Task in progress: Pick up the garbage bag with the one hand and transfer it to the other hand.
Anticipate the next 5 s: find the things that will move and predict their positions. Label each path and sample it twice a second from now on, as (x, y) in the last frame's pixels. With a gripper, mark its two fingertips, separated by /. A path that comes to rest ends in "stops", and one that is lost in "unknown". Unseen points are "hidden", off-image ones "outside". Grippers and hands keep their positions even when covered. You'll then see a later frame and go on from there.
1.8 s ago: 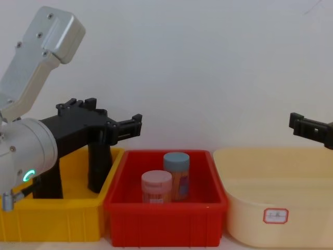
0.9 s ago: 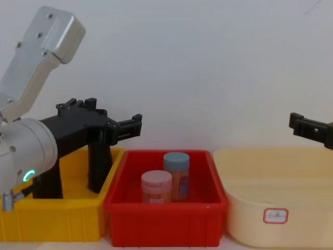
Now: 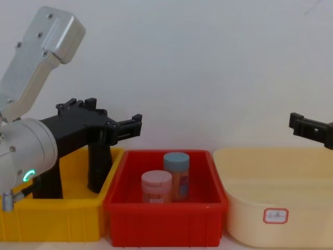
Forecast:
robot's left gripper: (95, 102)/(138, 120) (95, 102)/(138, 120) (95, 103)/(138, 121) (82, 107)/(122, 127) (42, 114)/(80, 135) (10, 115)/(48, 134) outside/(27, 145) outside/(25, 152) (1, 139)/(37, 153) (18, 146)/(53, 158) (30, 143)/(65, 155)

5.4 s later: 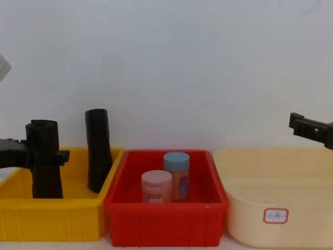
black garbage bag roll: (45, 171) (45, 171) (45, 171) (47, 171) (49, 161) (50, 135) (73, 105) (100, 75) (128, 81) (156, 96) (184, 110)
robot's left gripper: (31, 143)/(66, 155) (37, 142)/(72, 155) (41, 141)/(76, 154) (47, 142)/(72, 152) (51, 143)/(67, 149) (52, 114)/(68, 120) (63, 56)/(78, 61) (99, 41)/(113, 43) (153, 61)/(167, 62) (182, 77)/(196, 79) (191, 83)/(205, 85)
robot's right gripper: (291, 117)/outside (291, 117)/outside (291, 117)/outside (291, 117)/outside (291, 117)/outside (291, 117)/outside (291, 117)/outside (291, 117)/outside (291, 117)/outside (283, 123)/(328, 115) (257, 128)/(297, 116)

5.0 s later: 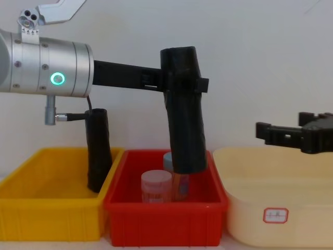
black garbage bag roll: (184, 110) (186, 112) (187, 113) (187, 113) (186, 113) (186, 113) (186, 113) (187, 113) (192, 110) (213, 101) (242, 102)
robot's left gripper: (191, 83)/(205, 85) (193, 84)/(207, 87) (194, 84)/(208, 87) (194, 85)/(209, 88) (194, 85)/(209, 88) (194, 85)/(209, 88) (194, 85)/(209, 88) (194, 85)/(209, 88) (192, 84)/(212, 88) (184, 83)/(216, 89) (167, 76)/(198, 81)
robot's right gripper: (257, 128)/(297, 116) (227, 122)/(264, 113) (198, 122)/(234, 114) (173, 124)/(210, 117) (162, 127)/(199, 121) (166, 131)/(201, 125) (159, 133)/(194, 128) (162, 133)/(183, 130) (166, 129)/(186, 127) (187, 118)/(207, 117) (217, 118)/(237, 118)

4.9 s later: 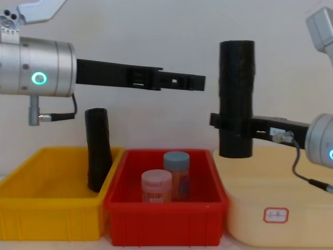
black garbage bag roll: (237, 99) (262, 112) (258, 180) (253, 194) stops
robot's left gripper: (172, 78)/(202, 84) (145, 68)/(176, 70) (118, 65)/(151, 67) (108, 65)/(142, 68) (100, 89)/(135, 92) (87, 120)/(122, 124) (83, 130)/(118, 134) (82, 132)/(117, 137) stops
robot's right gripper: (212, 116)/(232, 117) (239, 130)/(260, 129) (245, 138)/(280, 134) (247, 140)/(285, 135) (230, 134)/(267, 127) (198, 136)/(234, 124) (168, 152)/(203, 137) (148, 154)/(182, 140) (138, 172)/(170, 156) (139, 175)/(170, 158) (136, 181)/(166, 165)

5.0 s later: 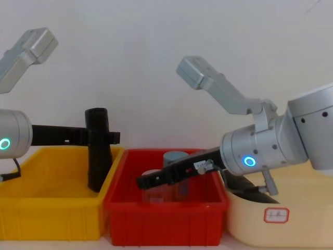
pink-lidded toothpick jar: (157, 195) (157, 195) (155, 195) (159, 184) (181, 141) (226, 116) (267, 133) (302, 181) (311, 193) stops
robot's left gripper: (81, 133)/(117, 138) (81, 133)/(117, 138) (81, 133)/(117, 138) (81, 133)/(117, 138) (81, 133)/(117, 138) (81, 133)/(117, 138) (81, 133)/(117, 138) (81, 133)/(117, 138) (82, 133)/(118, 138) (105, 124)/(139, 130) (137, 111)/(168, 117)
robot's right gripper: (136, 181)/(166, 165) (134, 185)/(163, 170) (137, 183)/(157, 173) (141, 171)/(161, 161) (165, 122)/(186, 115) (214, 91)/(237, 86) (255, 112)/(280, 107) (267, 131)/(299, 126) (268, 135)/(306, 128) (258, 109)/(297, 103) (236, 81)/(276, 75)

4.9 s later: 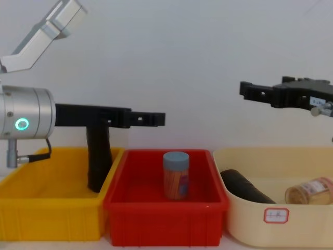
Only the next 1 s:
robot's left gripper: (130, 114)/(162, 120) (153, 104)/(183, 110) (160, 101)/(189, 107)
robot's right gripper: (241, 85)/(280, 79) (215, 67)/(254, 61) (204, 59)/(244, 52)

